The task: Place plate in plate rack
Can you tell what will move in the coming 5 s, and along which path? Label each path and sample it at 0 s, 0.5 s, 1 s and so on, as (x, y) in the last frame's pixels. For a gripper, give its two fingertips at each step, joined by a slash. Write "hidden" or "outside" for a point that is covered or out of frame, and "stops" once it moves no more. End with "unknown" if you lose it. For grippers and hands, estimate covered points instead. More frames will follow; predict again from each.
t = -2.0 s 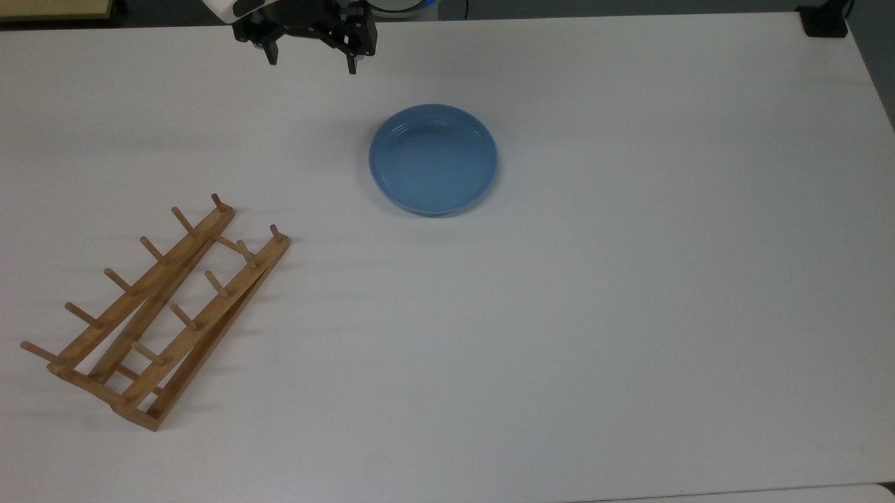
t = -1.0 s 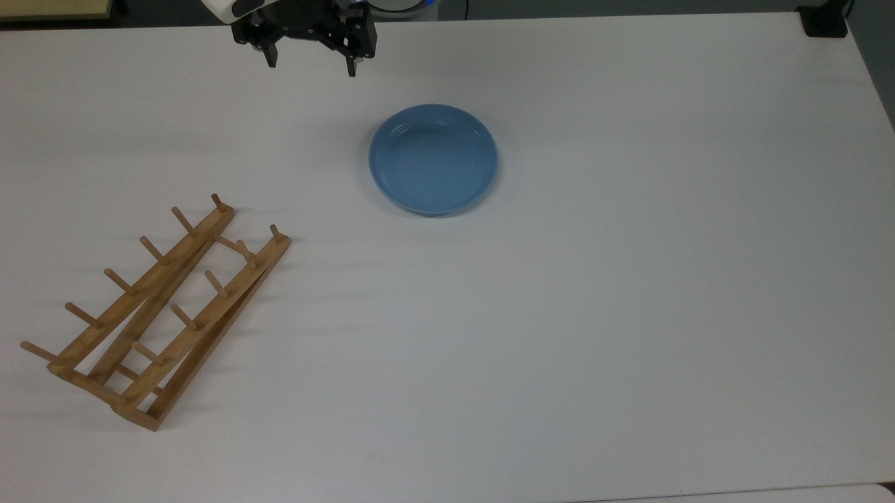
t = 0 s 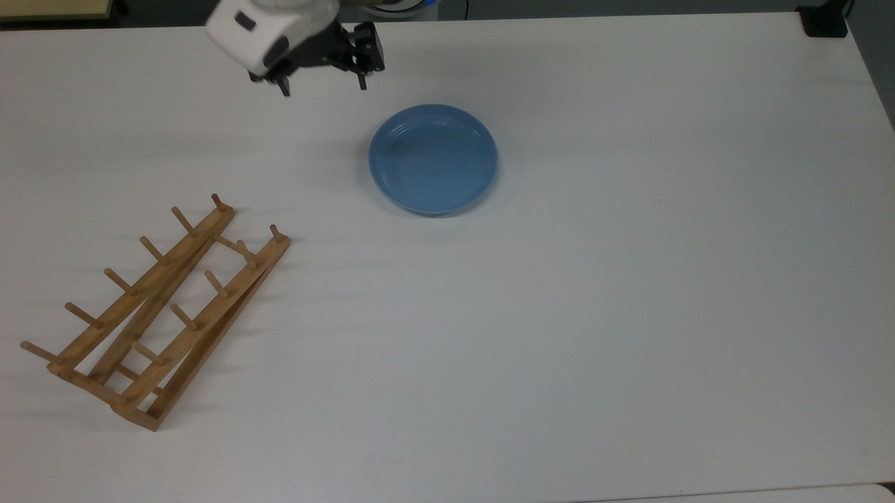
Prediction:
blue plate: (434, 159) (434, 159) (434, 159) (434, 159) (434, 159) (435, 161) (445, 171) (449, 173) (420, 171) (303, 197) (191, 220)
gripper: (292, 91)/(362, 84) (315, 125)/(370, 110) (336, 158)/(378, 145) (348, 170)/(381, 159) (361, 182)/(390, 172) (378, 192)/(401, 184) (386, 190)/(393, 187) (388, 184)/(393, 182) (368, 172)/(372, 171) (217, 190)/(222, 189) (95, 191)/(101, 191)

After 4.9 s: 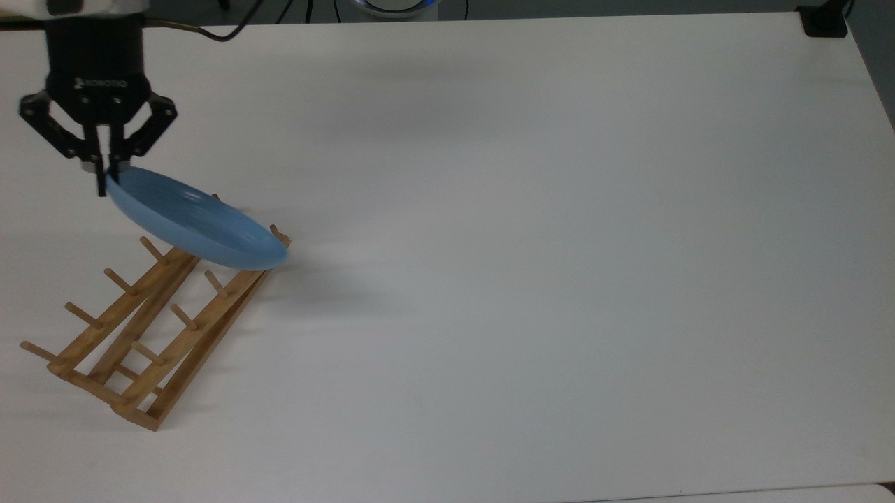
blue plate: (197, 218) (140, 240) (117, 255) (123, 262) (131, 265) (130, 264) (131, 265) (141, 265) (151, 267) stops
gripper: (106, 193)/(112, 193) (31, 205)/(38, 206) (26, 223)/(33, 224) (33, 229)/(40, 229) (42, 234)/(49, 234) (39, 234)/(46, 234) (41, 238)/(47, 237) (52, 240)/(58, 240) (66, 243)/(80, 242) (32, 235)/(118, 232) (64, 233)/(154, 236)

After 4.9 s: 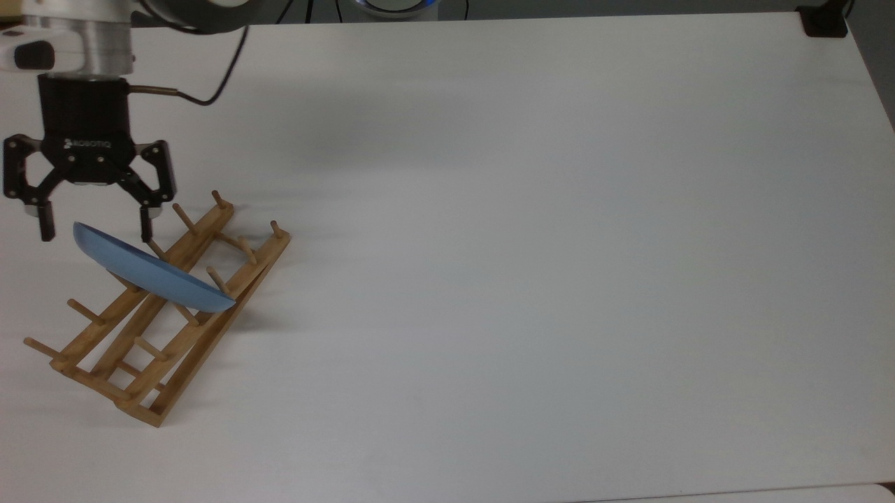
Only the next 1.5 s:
gripper: (54, 239)/(145, 240) (113, 204)/(196, 204) (240, 184)/(317, 183) (306, 107)/(380, 113)

